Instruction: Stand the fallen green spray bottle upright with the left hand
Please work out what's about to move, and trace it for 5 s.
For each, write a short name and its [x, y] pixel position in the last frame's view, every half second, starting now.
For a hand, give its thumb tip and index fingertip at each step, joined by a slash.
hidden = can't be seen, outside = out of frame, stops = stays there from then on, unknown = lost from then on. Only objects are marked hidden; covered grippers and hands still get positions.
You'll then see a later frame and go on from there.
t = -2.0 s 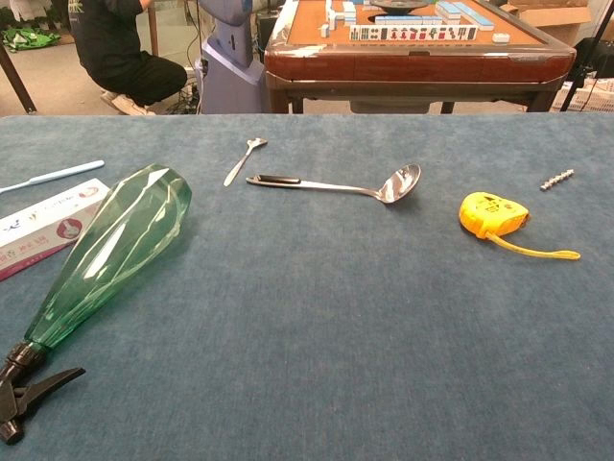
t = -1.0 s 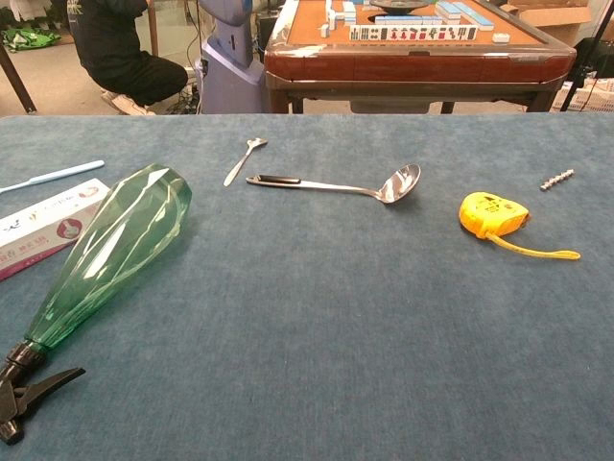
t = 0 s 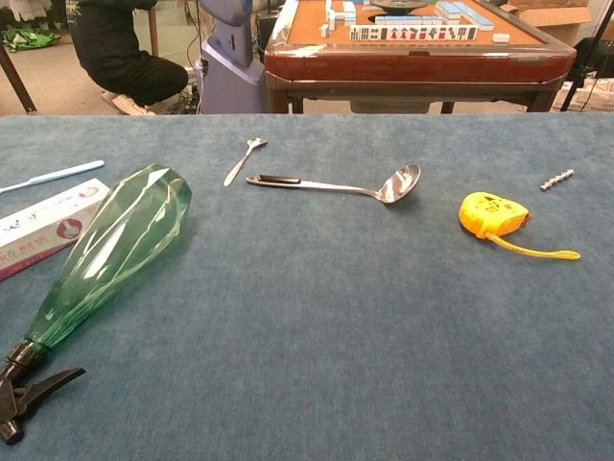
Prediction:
green spray bottle: [102, 275] [102, 275] [133, 277] [165, 276] [153, 276] [157, 276] [159, 277] [159, 276] [161, 271] stops
five-fingered robot hand: outside [0, 367]/[43, 288] [14, 366]/[88, 290] [61, 337]/[133, 267] [64, 276]/[140, 193] [122, 186]/[165, 128] [200, 163]/[219, 150] [201, 173]/[202, 165] [155, 180]/[159, 168] [118, 199]/[159, 158] [100, 231]/[168, 176]

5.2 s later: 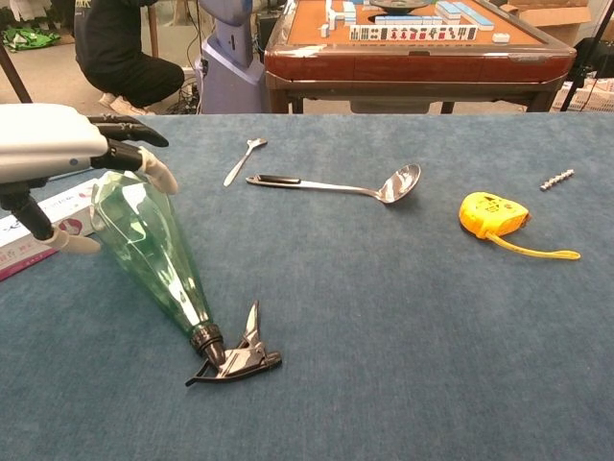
green spray bottle: [164, 268] [164, 268] [164, 268] [163, 267] [162, 260] [171, 226] [195, 165] [208, 139] [213, 130] [200, 137] [190, 140]
five-fingered robot hand: [98, 248]/[175, 190] [112, 289]/[194, 243] [134, 302]/[206, 265] [152, 312]/[214, 282] [158, 301]/[207, 273] [174, 262]/[212, 216] [201, 174]/[215, 116] [220, 114]/[215, 70] [222, 101]/[211, 63] [214, 125]/[210, 77] [201, 137]/[204, 75]

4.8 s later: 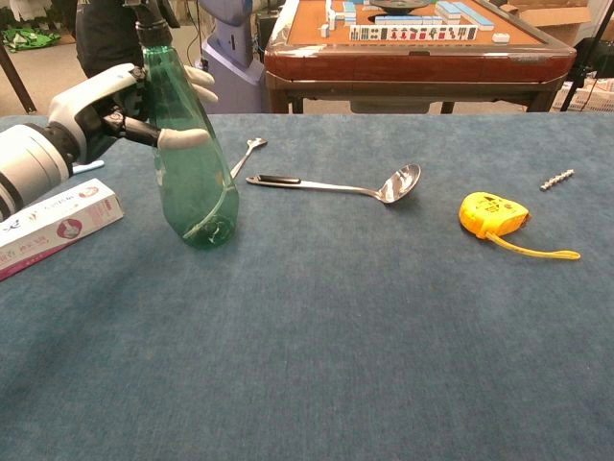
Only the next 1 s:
five-fingered robot hand: [207, 136]/[212, 80] [192, 137]/[191, 68] [135, 143]/[143, 66]

